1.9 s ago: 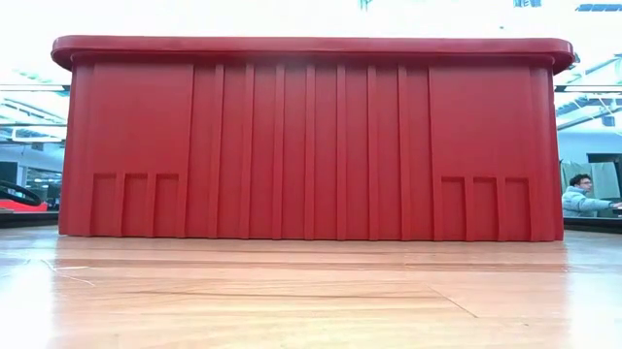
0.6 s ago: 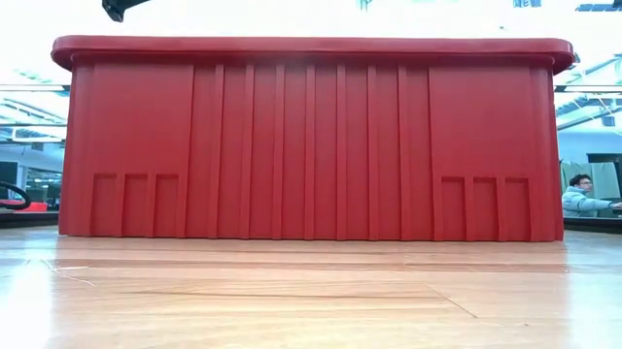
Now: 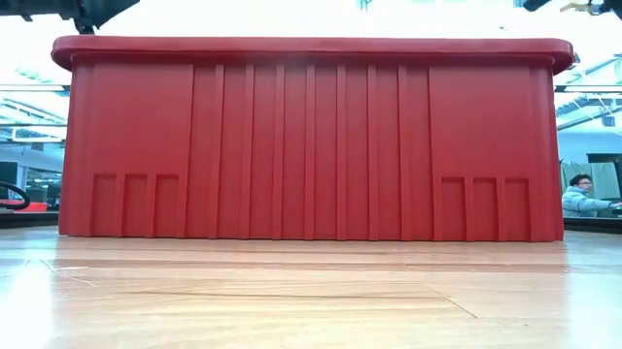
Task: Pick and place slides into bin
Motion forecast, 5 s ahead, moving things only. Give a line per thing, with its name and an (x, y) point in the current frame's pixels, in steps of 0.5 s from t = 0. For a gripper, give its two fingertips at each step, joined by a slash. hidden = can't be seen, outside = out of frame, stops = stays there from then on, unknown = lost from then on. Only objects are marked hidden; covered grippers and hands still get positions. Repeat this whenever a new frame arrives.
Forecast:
left gripper: (140, 1)/(134, 0) (131, 4)/(126, 1) (130, 7)/(126, 3) (142, 21)/(138, 18) (141, 37)/(138, 34) (148, 34)/(144, 29) stops
right gripper: (524, 5)/(531, 10) (543, 4)/(549, 10) (544, 9)/(550, 14) (529, 27)/(539, 32) (496, 36)/(512, 24) (487, 35)/(503, 20) stops

